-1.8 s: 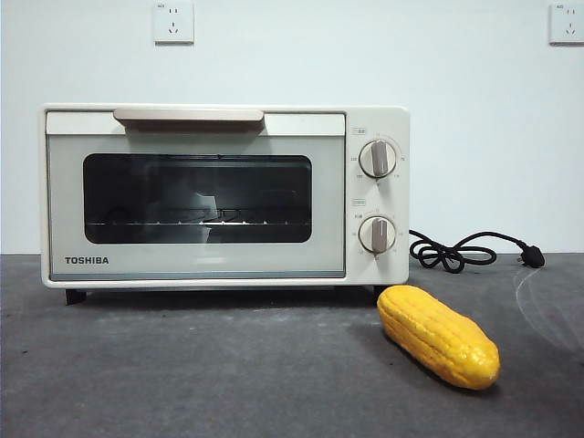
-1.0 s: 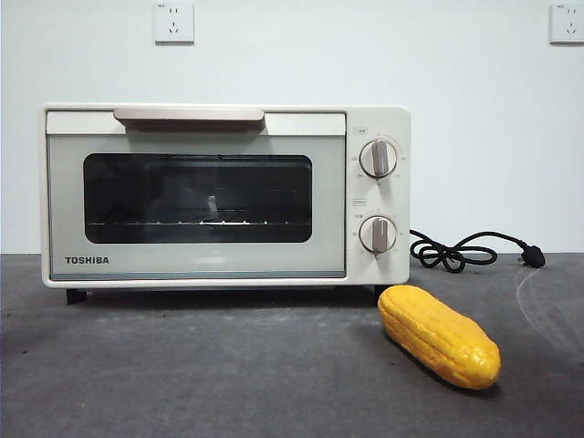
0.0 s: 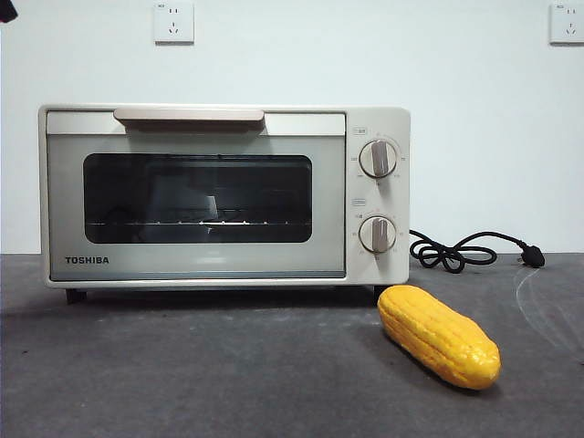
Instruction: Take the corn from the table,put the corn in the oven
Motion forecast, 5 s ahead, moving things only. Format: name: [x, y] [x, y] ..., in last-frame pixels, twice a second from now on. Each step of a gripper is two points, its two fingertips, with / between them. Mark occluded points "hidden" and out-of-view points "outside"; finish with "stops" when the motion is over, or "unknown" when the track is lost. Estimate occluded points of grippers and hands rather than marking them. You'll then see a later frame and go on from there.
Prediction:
yellow corn cob: [438, 337] [438, 337] [438, 337] [438, 337] [437, 337] [433, 339] [361, 177] [409, 50] [450, 6] stops
left gripper: [7, 21]/[16, 16] outside outside outside outside outside outside [176, 88]/[182, 83] [180, 101]/[186, 97] [174, 113]/[181, 109] [157, 122]/[164, 117]
right gripper: outside outside [426, 113]/[479, 140] [384, 244]/[462, 256] [373, 312]/[445, 310] [399, 314]/[434, 311] [344, 145]/[369, 146] outside outside outside outside

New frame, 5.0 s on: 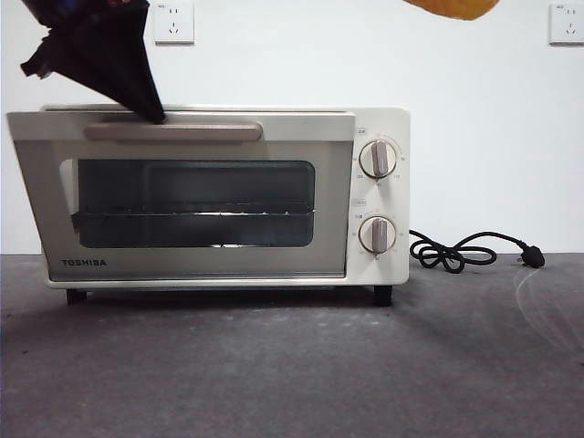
yellow corn cob: [453, 7] [453, 7] [450, 6] hidden [214, 1] [186, 50] [196, 129] [206, 185] [214, 206] [218, 212] [217, 213]
oven door with glass window: [187, 194] [183, 207] [182, 266] [182, 298] stops
left gripper: [156, 123]/[163, 119] [155, 142]/[163, 138] outside outside outside outside outside outside outside outside outside
right gripper: outside outside outside outside outside [180, 33]/[199, 30] [190, 115]/[207, 102] [195, 179]/[213, 161] [191, 203]/[217, 181] [181, 214]/[211, 187] [137, 173]/[179, 142]

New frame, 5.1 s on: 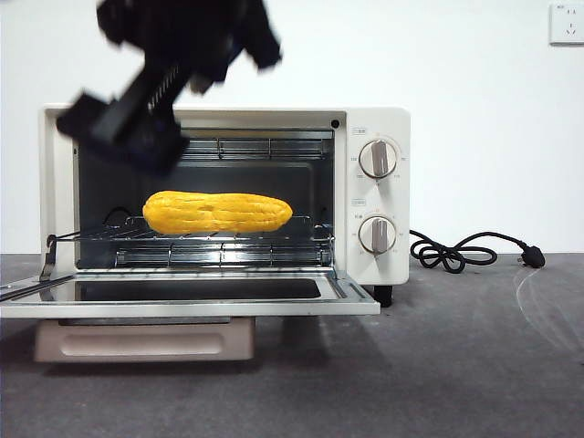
yellow corn cob: [217, 213] [217, 213] [217, 213] [217, 213] [217, 213] [217, 213] [217, 213] [218, 212] [220, 205] [225, 194] [230, 202]
oven door with glass window: [182, 297] [182, 297] [182, 297] [182, 297] [182, 297] [182, 297] [182, 297] [183, 295] [184, 262] [185, 204] [195, 195]
left gripper: outside outside [84, 111]/[92, 103] [22, 119]/[30, 110] outside outside outside outside outside [9, 152]/[14, 147] outside
right gripper: [120, 155]/[167, 123] outside outside outside [393, 3]/[402, 8] [423, 3]/[433, 7] [430, 5]/[441, 9] stops

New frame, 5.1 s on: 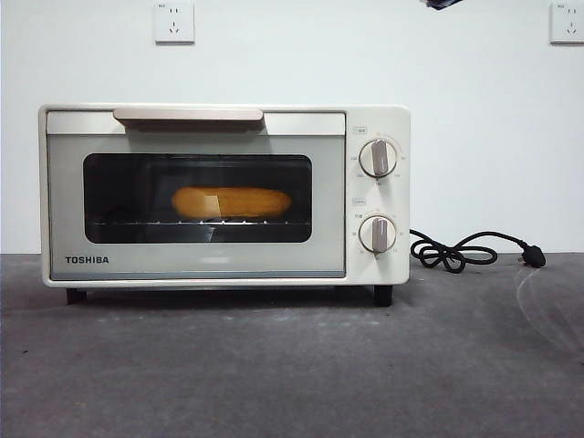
right gripper: [427, 4]/[438, 8] [419, 2]/[428, 6] [406, 2]/[413, 7] [406, 3]/[415, 9] [411, 7]/[419, 13] [412, 7]/[420, 14] stops

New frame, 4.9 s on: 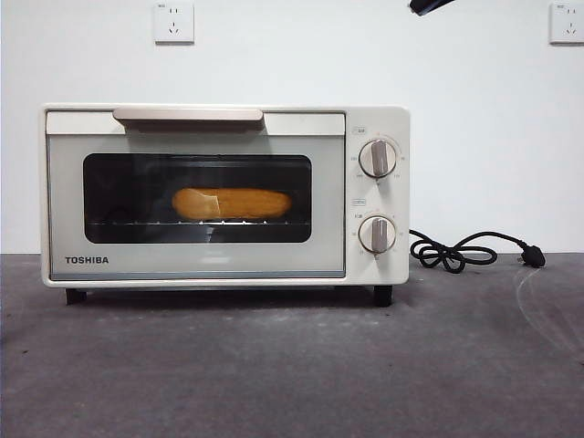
right gripper: [412, 8]/[420, 15] [424, 18]/[433, 25] outside outside outside outside outside outside outside outside outside

